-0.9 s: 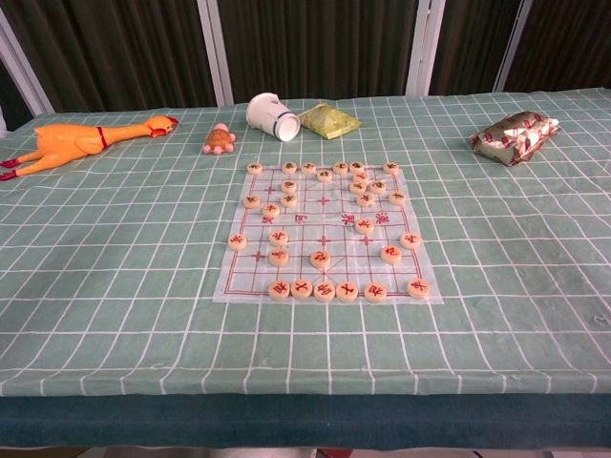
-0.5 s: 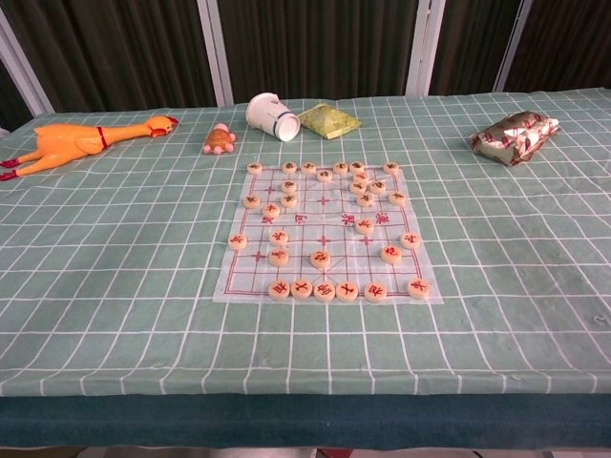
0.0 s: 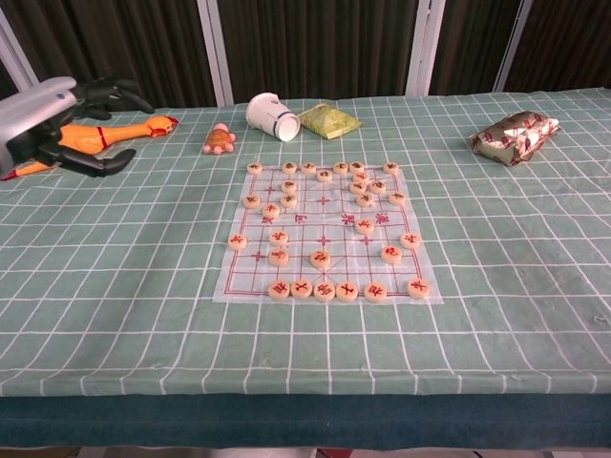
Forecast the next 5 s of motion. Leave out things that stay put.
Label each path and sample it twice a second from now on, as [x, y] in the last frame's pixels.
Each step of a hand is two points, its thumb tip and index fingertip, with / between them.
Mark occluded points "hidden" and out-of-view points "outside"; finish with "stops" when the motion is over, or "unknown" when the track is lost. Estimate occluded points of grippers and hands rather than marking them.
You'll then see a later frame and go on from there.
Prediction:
round wooden xiangqi piece with red character: [270, 211] [270, 211] [270, 211] [270, 211] [270, 211] [270, 209] [280, 198] [301, 203] [304, 198] [299, 198] [305, 198]
left robot hand: [133, 152]/[153, 111] [200, 182]/[214, 150] [228, 199]/[239, 173] [252, 214]/[261, 193] [267, 221]/[274, 203] [272, 219]/[277, 202] [283, 208]/[286, 191] [305, 213]/[307, 196] [307, 207]/[310, 191] [303, 206]/[306, 190] [308, 208]/[313, 191]

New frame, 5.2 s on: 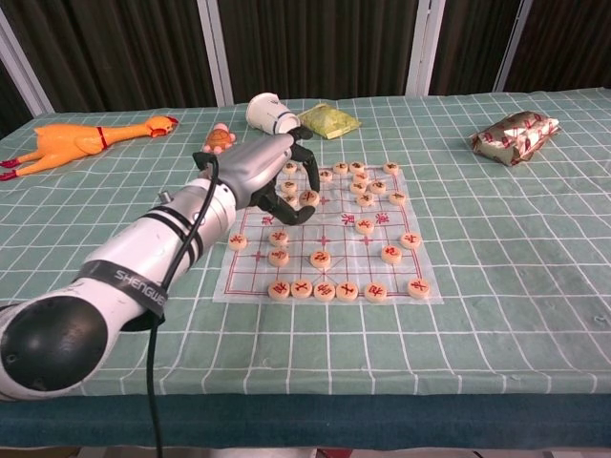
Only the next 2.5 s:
round wooden xiangqi piece with red character: [309, 198] [253, 240] [251, 258] [258, 265] stops
left robot hand: [312, 209]/[317, 191] [254, 252]/[262, 233] [252, 270]/[260, 251] [258, 277]/[269, 253] [241, 266]/[262, 225] [207, 237]/[235, 185]

